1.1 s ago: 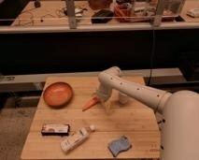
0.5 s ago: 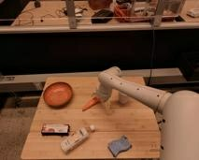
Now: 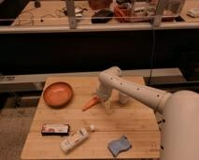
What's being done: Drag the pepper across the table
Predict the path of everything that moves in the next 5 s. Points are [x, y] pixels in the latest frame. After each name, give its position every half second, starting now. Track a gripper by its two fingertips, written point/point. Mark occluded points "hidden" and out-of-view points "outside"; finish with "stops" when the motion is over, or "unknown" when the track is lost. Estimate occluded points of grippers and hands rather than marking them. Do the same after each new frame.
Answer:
robot's right gripper: [106, 111]/[93, 98] [106, 111]/[93, 98] [106, 111]/[93, 98] [106, 111]/[93, 98] [106, 111]/[93, 98] [106, 111]/[94, 97] [106, 111]/[94, 98] [105, 111]/[93, 97] [102, 110]/[90, 97] [100, 109]/[90, 100] [100, 109]/[90, 100]

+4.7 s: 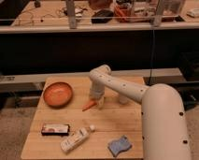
orange carrot-shaped pepper: [92, 103] [92, 103] [92, 103] [92, 104] [94, 105] [96, 106] [99, 107] [100, 108] [101, 110] [101, 112] [100, 115]
robot's right gripper: [100, 109]/[90, 100] [100, 109]/[90, 100] [99, 108]/[90, 101] [97, 106]/[93, 103] [96, 106]/[93, 103] [100, 106]/[100, 105] [103, 107]/[102, 106] [103, 108]/[103, 107] [105, 110]/[104, 109] [104, 113]/[103, 112] [103, 115]/[102, 114]

